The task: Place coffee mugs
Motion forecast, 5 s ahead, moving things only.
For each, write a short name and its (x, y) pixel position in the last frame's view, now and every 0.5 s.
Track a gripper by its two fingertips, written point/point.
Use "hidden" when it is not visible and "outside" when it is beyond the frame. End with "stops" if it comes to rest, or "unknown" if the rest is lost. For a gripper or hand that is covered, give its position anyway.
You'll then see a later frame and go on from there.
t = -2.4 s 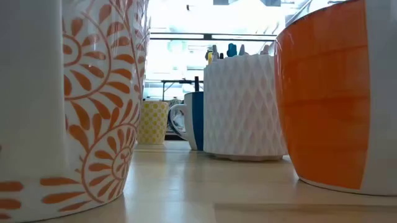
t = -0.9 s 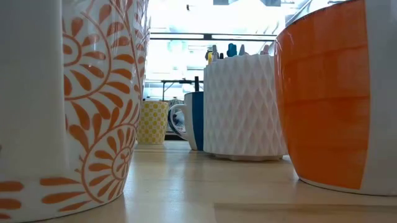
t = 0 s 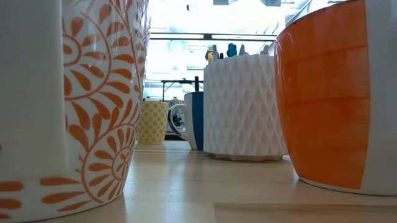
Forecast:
left gripper: outside outside outside outside outside outside outside outside outside (138, 77)/(163, 78) (143, 95)/(159, 95)

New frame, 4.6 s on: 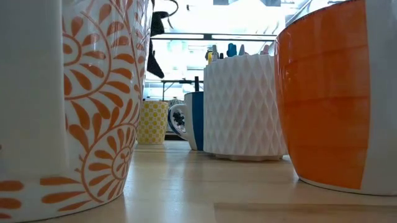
yellow patterned mug: (152, 123) (151, 123) (150, 123) (167, 70) (180, 28) hidden hidden hidden hidden hidden hidden
left gripper: (138, 77)/(163, 78) (144, 100)/(158, 99) (151, 123)/(153, 120) (169, 70)/(171, 67) (186, 33)/(188, 30) (200, 61)/(203, 59) (214, 89)/(217, 87) (219, 100)/(222, 98) (220, 104)/(224, 102) (219, 103)/(232, 100) (218, 101)/(235, 98)

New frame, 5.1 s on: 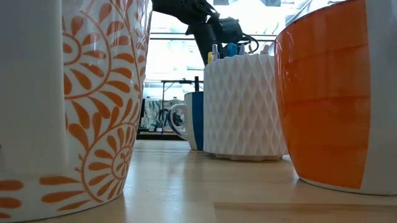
left gripper: (218, 100)/(236, 98) (214, 74)/(230, 75) (192, 63)/(209, 66) (161, 70)/(180, 72) (129, 77)/(152, 78) (128, 80)/(151, 80) stops
right gripper: outside outside outside outside outside outside outside (261, 107)/(279, 108) (258, 111)/(277, 113) (258, 114)/(271, 115) (257, 116)/(265, 117)

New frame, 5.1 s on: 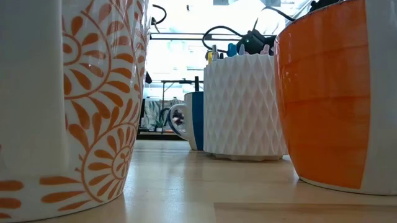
right gripper: (257, 116)/(264, 117) (258, 117)/(265, 118) (259, 119)/(267, 119) (256, 120)/(272, 121) (263, 109)/(281, 110) (287, 99)/(304, 100) outside outside outside outside outside

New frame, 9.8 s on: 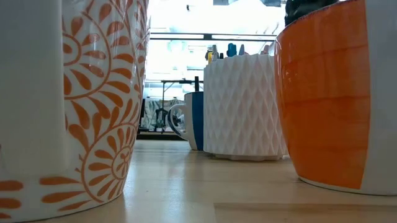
pale green mug: hidden hidden hidden hidden hidden hidden (197, 32) (216, 51) hidden hidden hidden
left gripper: outside outside outside outside outside outside (186, 27)/(190, 24) (208, 47)/(212, 45) (218, 75)/(222, 73) (217, 91)/(221, 89) (215, 97)/(219, 95)

